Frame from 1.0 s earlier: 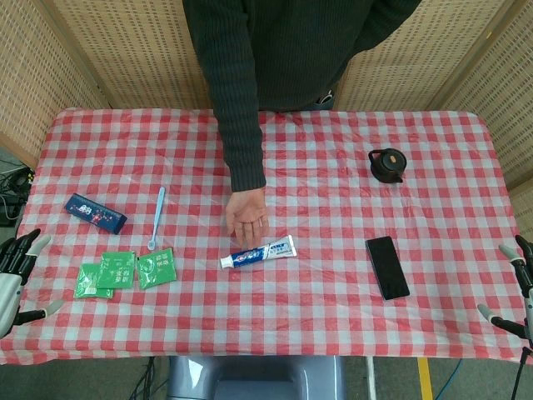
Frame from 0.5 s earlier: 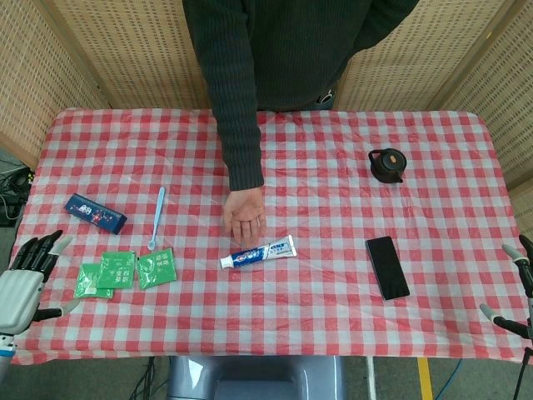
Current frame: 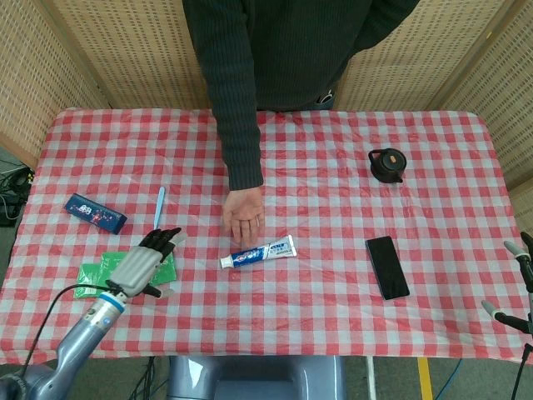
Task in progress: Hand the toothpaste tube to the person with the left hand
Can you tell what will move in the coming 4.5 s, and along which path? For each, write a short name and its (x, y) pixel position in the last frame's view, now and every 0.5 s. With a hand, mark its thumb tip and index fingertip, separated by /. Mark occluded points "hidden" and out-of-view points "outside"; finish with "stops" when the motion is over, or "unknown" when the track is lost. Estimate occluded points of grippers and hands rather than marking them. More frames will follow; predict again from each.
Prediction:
blue and white toothpaste tube: (259, 253) (259, 253) (259, 253) (255, 254) (246, 254) (222, 286) (228, 263) (231, 231) (231, 221) (235, 225)
left robot hand: (172, 291)/(185, 234) (227, 277)/(235, 234) (242, 278)/(247, 246) (241, 268)/(245, 248) (231, 267)/(238, 248) (207, 292)/(219, 276) (211, 270)/(222, 252) (213, 240)/(219, 220) (214, 233)/(214, 209) (214, 245)/(201, 191)

